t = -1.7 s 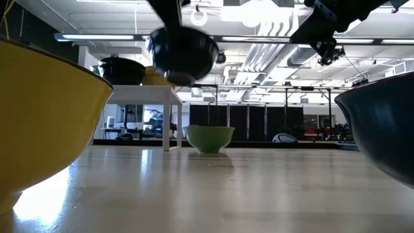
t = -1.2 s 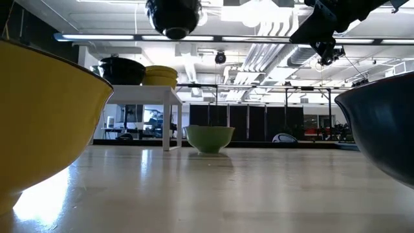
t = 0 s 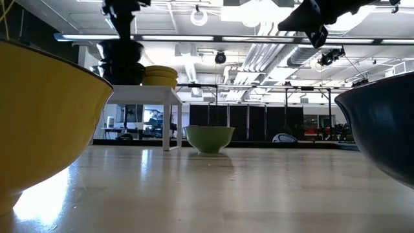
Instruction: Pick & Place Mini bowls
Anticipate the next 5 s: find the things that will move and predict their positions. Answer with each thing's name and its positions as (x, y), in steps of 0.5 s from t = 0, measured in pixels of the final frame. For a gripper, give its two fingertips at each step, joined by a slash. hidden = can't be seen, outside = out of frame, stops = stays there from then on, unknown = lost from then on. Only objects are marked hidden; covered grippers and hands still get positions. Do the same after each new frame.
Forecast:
black bowl: (120, 53) (120, 61) stops
black bowl: (391, 128) (391, 128) (391, 128) (391, 128) (390, 128) (389, 127) (303, 35) (164, 108) (145, 131) (142, 138) (142, 138)
robot's left gripper: (128, 46)/(128, 46) (127, 58)/(127, 58) (129, 53)/(131, 53) (140, 16)/(141, 13) (136, 6)/(136, 5) (134, 9)/(133, 8) (129, 8)/(129, 7) (130, 10)/(130, 9) (128, 12)/(128, 11) (119, 30)/(119, 29) (111, 68)/(110, 67)
robot's right gripper: (278, 28)/(278, 28) (278, 28)/(278, 28) (278, 28)/(278, 28) (287, 34)/(287, 37) (356, 50)/(351, 72) outside/(413, 157) (303, 80)/(304, 84) (187, 118)/(188, 118) (165, 126)/(171, 131) (181, 77)/(191, 87) (255, 81)/(256, 83)

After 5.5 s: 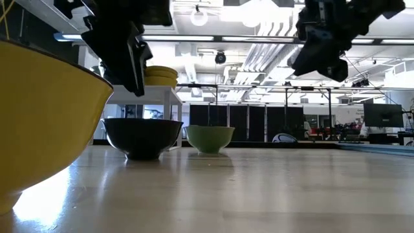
black bowl: (142, 138) (142, 138) (161, 75) (155, 26) (145, 30) (122, 42) (120, 52) (120, 55) (122, 59) stops
robot's left gripper: (141, 95)/(135, 91) (140, 137)/(138, 138) (159, 87)/(159, 86) (159, 16)/(159, 16) (156, 26)/(156, 26) (135, 41)/(135, 40) (130, 51)/(130, 51) (129, 58)/(131, 58) (134, 46)/(140, 44) (156, 15)/(157, 14) (146, 12)/(146, 12)
robot's right gripper: (293, 70)/(294, 74) (301, 67)/(301, 71) (300, 68)/(300, 72) (294, 67)/(294, 70) (294, 67)/(294, 70) (293, 67)/(293, 70) (292, 68)/(292, 71) (292, 68)/(292, 71) (292, 68)/(292, 71) (276, 70)/(278, 74) (238, 102)/(247, 110)

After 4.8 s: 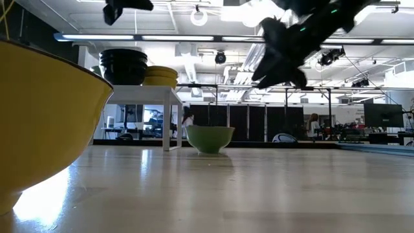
green bowl: (210, 139) (210, 139) (199, 120) (168, 118) (132, 138) (132, 138) (132, 138) (132, 138) (135, 122) (140, 101) (138, 79)
robot's left gripper: (153, 8)/(153, 8) (141, 13)/(141, 13) (135, 14)/(135, 14) (128, 17)/(128, 17) (128, 17)/(128, 17) (128, 18)/(128, 17) (121, 51)/(121, 51) (117, 101)/(112, 97) (118, 129)/(108, 132) (122, 128)/(121, 129) (166, 31)/(166, 31)
robot's right gripper: (252, 81)/(257, 88) (225, 126)/(234, 132) (221, 127)/(222, 128) (184, 130)/(185, 130) (156, 126)/(162, 130) (172, 84)/(183, 92) (221, 76)/(222, 77) (260, 71)/(260, 71) (265, 73)/(265, 73) stops

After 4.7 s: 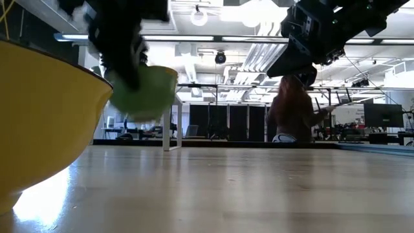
green bowl: (142, 93) (135, 70) (128, 46) (121, 38) (111, 54) (104, 68) (105, 70) stops
robot's left gripper: (137, 92)/(137, 92) (180, 11)/(180, 11) (150, 18)/(151, 18) (125, 36)/(126, 36) (120, 62)/(120, 62) (117, 68)/(119, 69) (122, 57)/(127, 57) (140, 25)/(141, 24) outside (169, 3)/(169, 3) (152, 15)/(152, 15)

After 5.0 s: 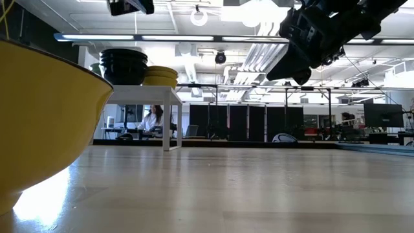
yellow bowl: (36, 123) (36, 123) (36, 123) (36, 123) (41, 125) (47, 128) (49, 129) (46, 127) (64, 123) (121, 127) (138, 135)
robot's left gripper: (152, 15)/(152, 15) (109, 46)/(109, 46) (81, 76)/(76, 62) (59, 77)/(34, 42) (28, 134)/(12, 126) outside (40, 89)/(14, 66) (28, 136)/(7, 125) (91, 108)/(90, 107) (108, 118)/(109, 118) (108, 128)/(112, 126)
robot's right gripper: (267, 78)/(267, 78) (268, 79)/(268, 79) (269, 79)/(269, 79) (270, 81)/(270, 81) (271, 82)/(271, 82) (271, 82)/(271, 82) stops

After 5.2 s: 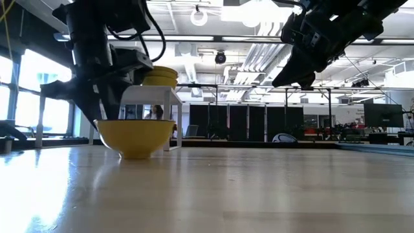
yellow bowl: (135, 138) (137, 138) (137, 138) (147, 112) (173, 49) (177, 33) (166, 50) (160, 62) (160, 67) stops
robot's left gripper: (103, 129)/(115, 125) (119, 86)/(122, 76) (124, 104)/(119, 101) (124, 134)/(123, 137) (153, 59)/(153, 59) outside (171, 36)/(171, 36) (163, 62)/(163, 61) (164, 64)/(165, 64) (162, 58)/(165, 57) (210, 27)/(210, 27)

